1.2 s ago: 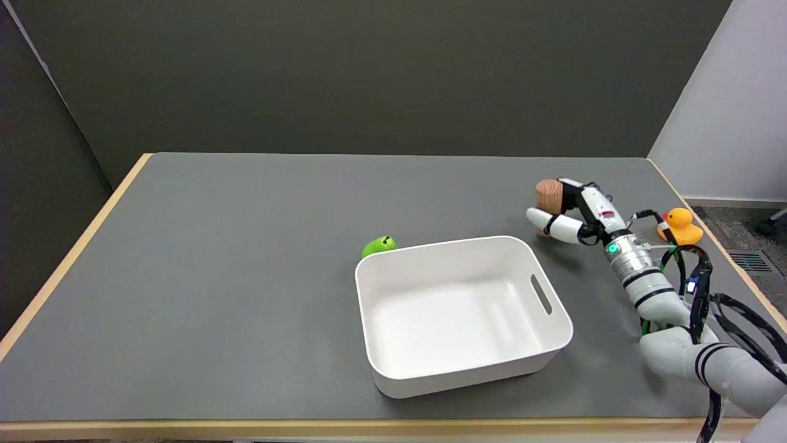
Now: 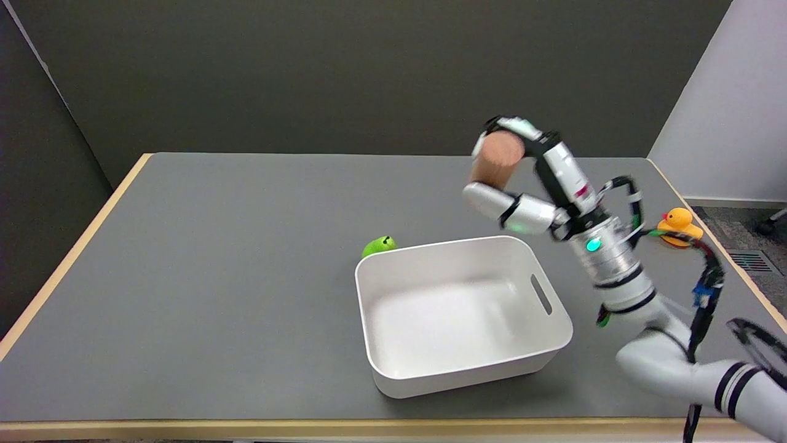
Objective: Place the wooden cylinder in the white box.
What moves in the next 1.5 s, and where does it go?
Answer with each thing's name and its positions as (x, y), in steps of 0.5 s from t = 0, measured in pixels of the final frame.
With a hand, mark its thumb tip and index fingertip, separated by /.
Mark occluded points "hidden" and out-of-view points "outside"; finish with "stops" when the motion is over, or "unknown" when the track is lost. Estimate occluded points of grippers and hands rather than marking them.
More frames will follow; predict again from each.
wooden cylinder: (494, 165) (469, 227) (466, 252) (480, 280)
white robot hand: (467, 191)/(476, 150) (444, 256)/(450, 213) (441, 279)/(448, 236) (463, 272)/(469, 194)

